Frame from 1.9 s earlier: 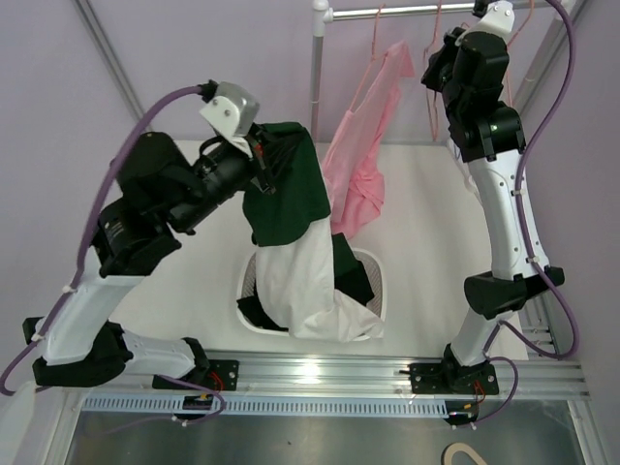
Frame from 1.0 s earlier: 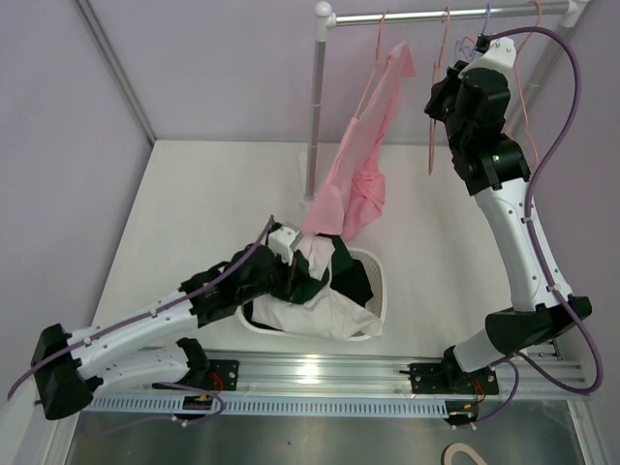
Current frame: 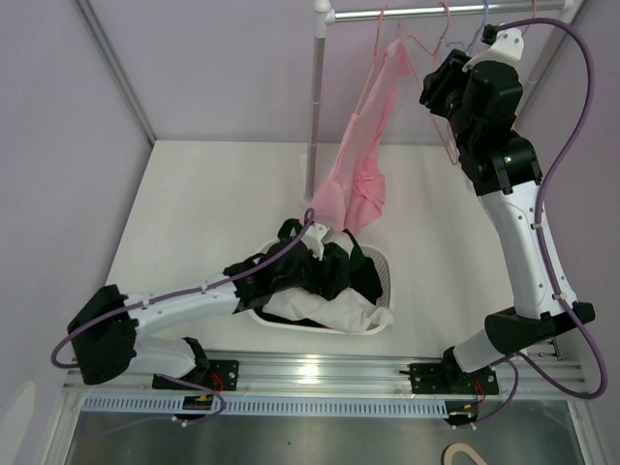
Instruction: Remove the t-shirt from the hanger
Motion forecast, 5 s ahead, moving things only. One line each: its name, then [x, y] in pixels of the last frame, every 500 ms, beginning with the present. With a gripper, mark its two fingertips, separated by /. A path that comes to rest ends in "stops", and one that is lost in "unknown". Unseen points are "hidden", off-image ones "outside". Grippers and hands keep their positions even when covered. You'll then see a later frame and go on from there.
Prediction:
pink t-shirt: [356, 158] [355, 157] [352, 155] [354, 151] [357, 153] [365, 151] [363, 150] [370, 150] [363, 154] [361, 151] [368, 176]
pink wire hanger: [369, 91] [368, 91] [367, 90] [373, 88] [374, 91] [374, 94] [380, 90] [388, 97] [370, 100] [370, 99] [390, 90]
robot's left gripper: [322, 268]/[346, 283] [292, 248]/[319, 265] [301, 206]/[332, 226] [300, 197]/[332, 216] [299, 192]/[332, 211] [300, 191]/[332, 211] [305, 194]/[335, 213] [338, 234]/[363, 270] [355, 231]/[381, 263] [365, 223]/[365, 223] [356, 270]/[356, 270]
robot's right gripper: [427, 78]/[441, 83] [383, 76]/[396, 80] [357, 86]/[370, 90] [338, 99]/[353, 102] [349, 87]/[364, 91] [364, 86]/[364, 86] [370, 79]/[370, 79] [382, 86]/[382, 86] [361, 97]/[361, 97] [363, 97]/[363, 97] [396, 56]/[396, 56]

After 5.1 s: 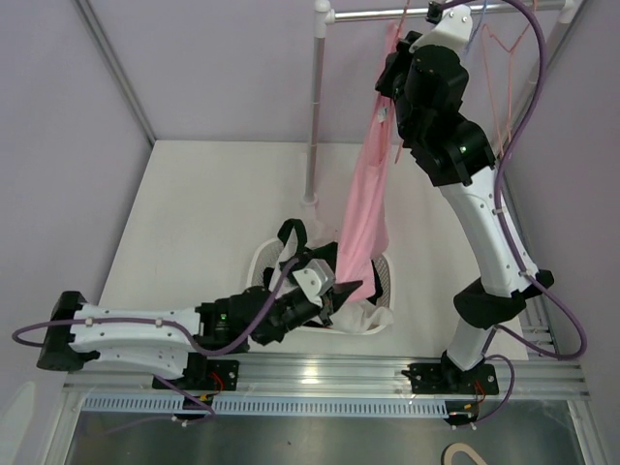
green and white t-shirt: [325, 281] [325, 281] [325, 281] [325, 281] [325, 281] [325, 281] [325, 281] [325, 281] [325, 281] [326, 286] [343, 287]
pink t-shirt: [370, 184] [370, 167] [357, 176] [330, 182] [300, 187] [290, 224] [294, 219] [307, 229] [310, 261] [313, 270] [328, 271]
pink wire hanger: [396, 87] [402, 107] [410, 142] [404, 128] [396, 92] [395, 79] [386, 85] [387, 84] [389, 88] stops
pink wire hanger: [437, 82] [426, 85] [427, 85] [431, 85] [430, 86] [432, 84] [458, 70] [430, 84] [425, 85] [420, 89] [420, 89]
white laundry basket: [320, 286] [320, 286] [320, 286] [320, 286] [320, 286] [320, 286] [320, 286] [320, 286] [320, 286] [320, 286] [335, 284]
robot's left gripper: [362, 282]/[362, 282] [376, 235]/[376, 235] [372, 121]/[372, 121] [357, 136]/[357, 136] [267, 112]/[267, 112] [309, 134]/[309, 134] [299, 127]/[299, 127] [350, 144]/[350, 144] [333, 214]/[333, 214] [315, 278]/[315, 278] [349, 290]/[350, 290]
robot's right gripper: [393, 56]/[393, 56] [391, 91]/[391, 91] [406, 137]/[406, 137] [398, 120]/[398, 120] [391, 69]/[391, 69] [389, 62]/[389, 62] [381, 86]/[382, 87] [390, 76]/[403, 80] [429, 73]/[446, 78] [443, 79]/[460, 83] [453, 83]/[471, 88]

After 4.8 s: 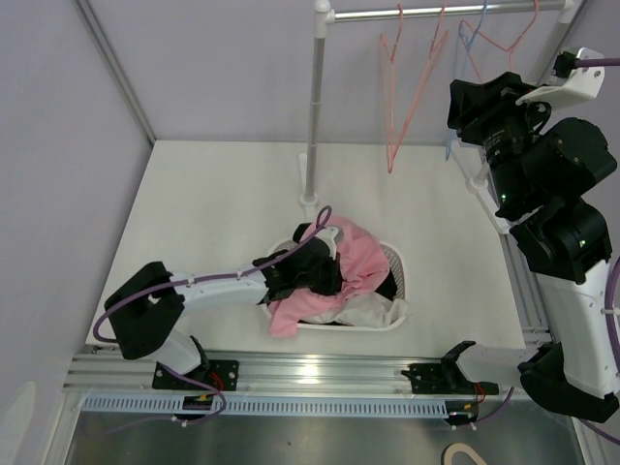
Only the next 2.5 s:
robot's left gripper: [344, 288]/[344, 288] [329, 283]/[337, 286] [299, 264]/[324, 274] [238, 234]/[273, 249] [226, 244]/[259, 260] [219, 247]/[252, 262]
robot's right gripper: [456, 81]/[473, 86] [451, 85]/[469, 90] [446, 88]/[465, 93] [439, 177]/[472, 181] [423, 237]/[460, 237] [423, 243]/[460, 242]

